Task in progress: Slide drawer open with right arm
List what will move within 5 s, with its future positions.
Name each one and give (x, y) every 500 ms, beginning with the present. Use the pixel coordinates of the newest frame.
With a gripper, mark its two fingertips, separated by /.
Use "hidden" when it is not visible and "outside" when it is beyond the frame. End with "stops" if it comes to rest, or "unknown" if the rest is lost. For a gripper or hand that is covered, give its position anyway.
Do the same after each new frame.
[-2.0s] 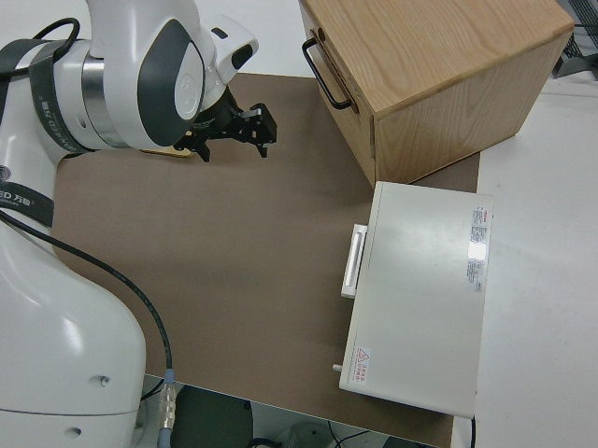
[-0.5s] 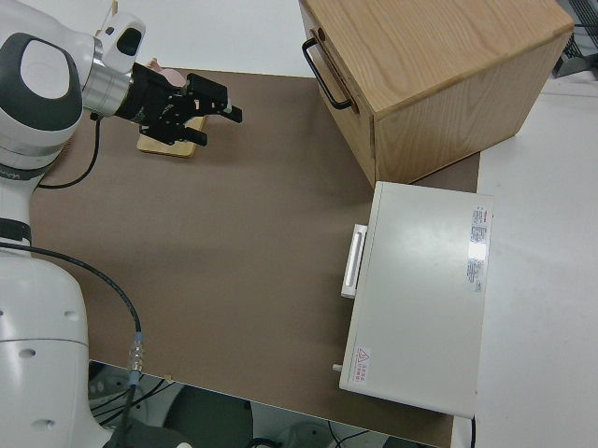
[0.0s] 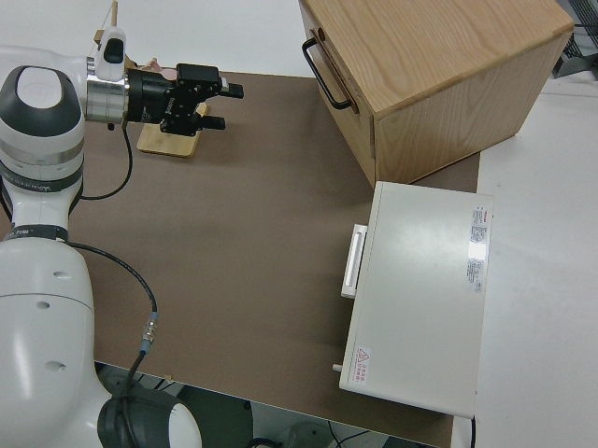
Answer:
robot's right gripper: (243, 93)/(225, 123) (241, 87)/(235, 115) (239, 82)/(244, 112) (241, 88)/(254, 119) (246, 82)/(265, 115) (247, 75)/(266, 108) (244, 60)/(260, 95) (263, 54)/(275, 87) (294, 50)/(302, 83) (312, 48)/(318, 81) (320, 47)/(326, 78)

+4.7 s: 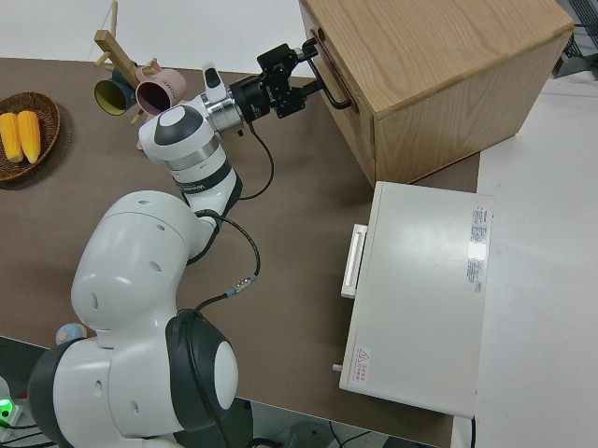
wooden drawer with black handle: (396, 49) (396, 49) (396, 49) (388, 53) (363, 65) (334, 79) (311, 90) (292, 99) (273, 108) stops
small green tissue pack: hidden hidden hidden hidden (344, 96) (321, 106) (299, 117) (280, 126) (262, 135) stops
robot's right gripper: (318, 48)/(323, 80) (321, 48)/(326, 75) (325, 58)/(326, 66) (323, 60)/(324, 66) (296, 73)/(297, 79) (258, 92)/(260, 97) (233, 104)/(235, 110) (210, 117)/(212, 122) (198, 122)/(200, 128) (195, 123)/(198, 129) (183, 114)/(195, 136)

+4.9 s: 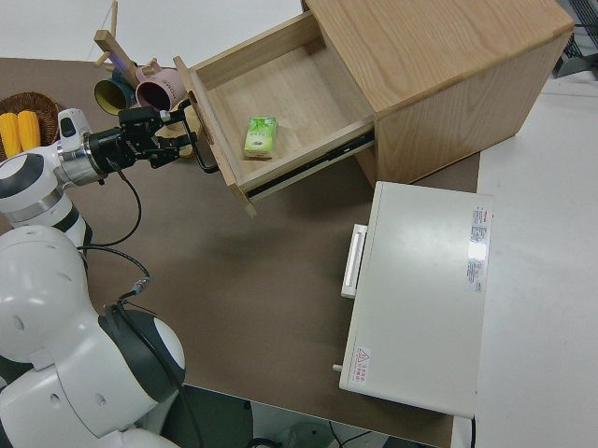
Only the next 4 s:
robot's right gripper: (185, 115)/(196, 135) (165, 109)/(185, 140) (147, 121)/(168, 152) (134, 143)/(154, 173) (143, 157)/(144, 187) (177, 172)/(148, 188) (216, 176)/(170, 181) (250, 172)/(199, 169) (274, 174)/(222, 166)

